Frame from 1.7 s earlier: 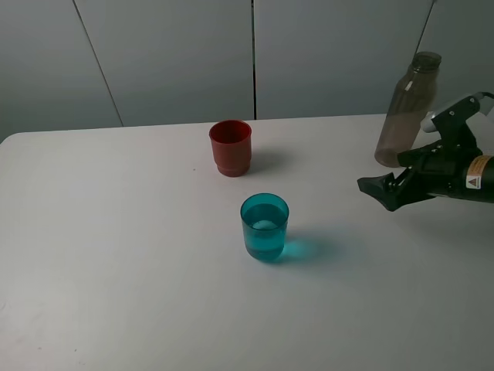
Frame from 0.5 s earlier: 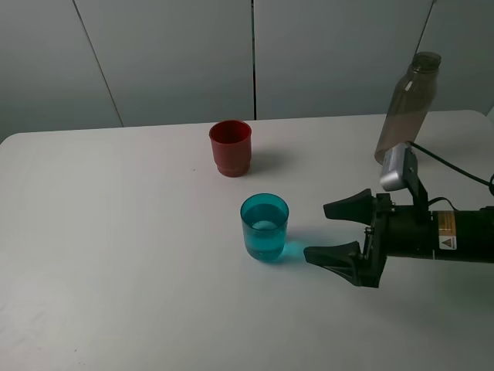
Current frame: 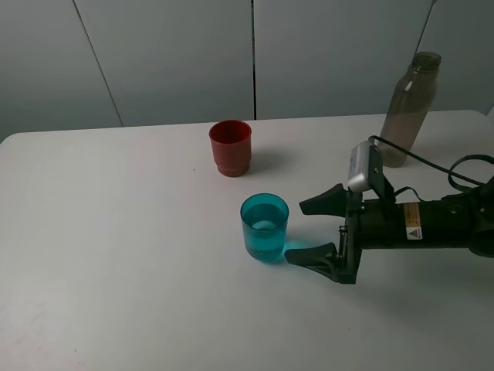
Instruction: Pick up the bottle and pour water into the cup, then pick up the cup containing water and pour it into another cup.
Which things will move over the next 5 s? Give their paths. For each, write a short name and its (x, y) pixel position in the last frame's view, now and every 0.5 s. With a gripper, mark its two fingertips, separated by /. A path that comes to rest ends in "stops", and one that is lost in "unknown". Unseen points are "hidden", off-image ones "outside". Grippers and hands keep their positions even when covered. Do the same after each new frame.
black robot gripper: (285, 254)/(299, 206) (279, 252)/(295, 204) (276, 250)/(293, 202) (273, 247)/(291, 199) (269, 246)/(287, 197) (263, 246)/(282, 198) (253, 242)/(276, 197) (249, 244)/(273, 200) (244, 246)/(270, 203) stops

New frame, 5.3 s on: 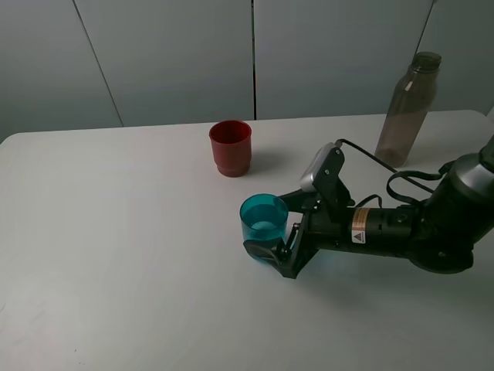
teal translucent cup: (265, 227) (265, 227) (264, 228) (263, 227) (266, 217) (272, 189) (275, 148) (286, 110) (287, 84) (282, 86) (279, 89)
black robot gripper: (243, 244)/(267, 201) (235, 244)/(266, 201) (236, 240)/(262, 203) (237, 236)/(260, 203) (239, 227)/(262, 194) (246, 198)/(268, 168) (249, 153)/(272, 129) (259, 113)/(282, 95) (261, 86)/(283, 70) (256, 90)/(277, 72) (253, 94)/(273, 75)

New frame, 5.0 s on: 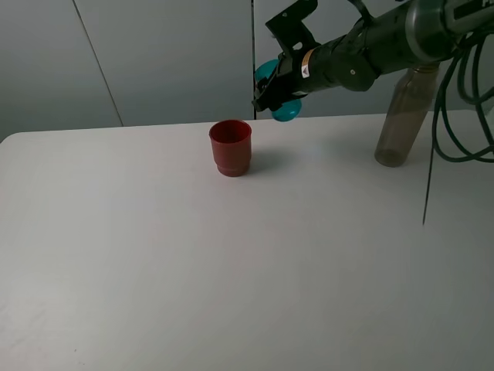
teal translucent cup: (279, 90) (273, 90) (261, 96) (262, 97) (264, 97) (267, 97) (268, 96) (265, 91) (265, 88) (265, 84) (264, 79)
black robot gripper: (253, 94)/(272, 75) (249, 97)/(267, 76) (239, 104)/(254, 80) (241, 107)/(255, 80) (245, 109)/(257, 78) (250, 111)/(259, 76) (253, 113)/(260, 74) (250, 111)/(255, 70) (254, 111)/(254, 66) (258, 108)/(252, 61) (260, 105)/(248, 56)

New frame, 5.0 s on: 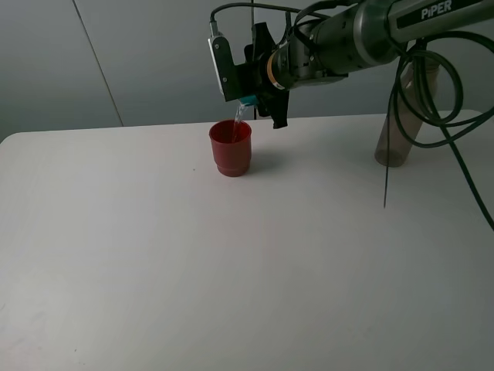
teal translucent cup: (264, 79) (262, 76) (259, 73) (256, 69) (255, 68) (256, 72) (268, 82) (288, 95) (308, 109) (332, 128) (350, 149)
black robot gripper: (260, 105)/(248, 56) (262, 105)/(241, 58) (263, 103)/(235, 58) (262, 99)/(229, 56) (265, 97)/(227, 57) (259, 100)/(233, 54) (263, 104)/(251, 61) (274, 108)/(278, 76) (285, 112)/(305, 92) (303, 127)/(335, 112) (320, 147)/(355, 134)

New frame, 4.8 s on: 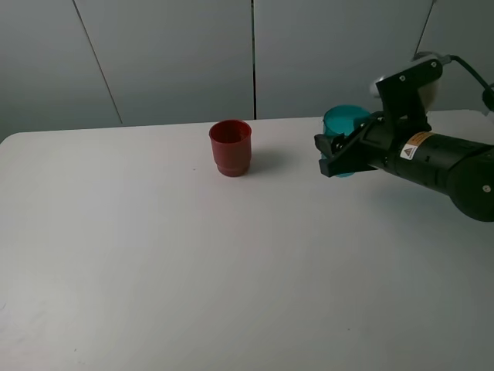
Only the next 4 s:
teal translucent cup: (346, 141) (354, 157) (349, 167) (344, 175) stops
black robot gripper: (315, 139)/(351, 125) (325, 155)/(359, 143) (321, 163)/(356, 151) (316, 170)/(353, 160) (319, 153)/(367, 143) (372, 119)/(412, 111) (482, 133)/(492, 124) outside outside

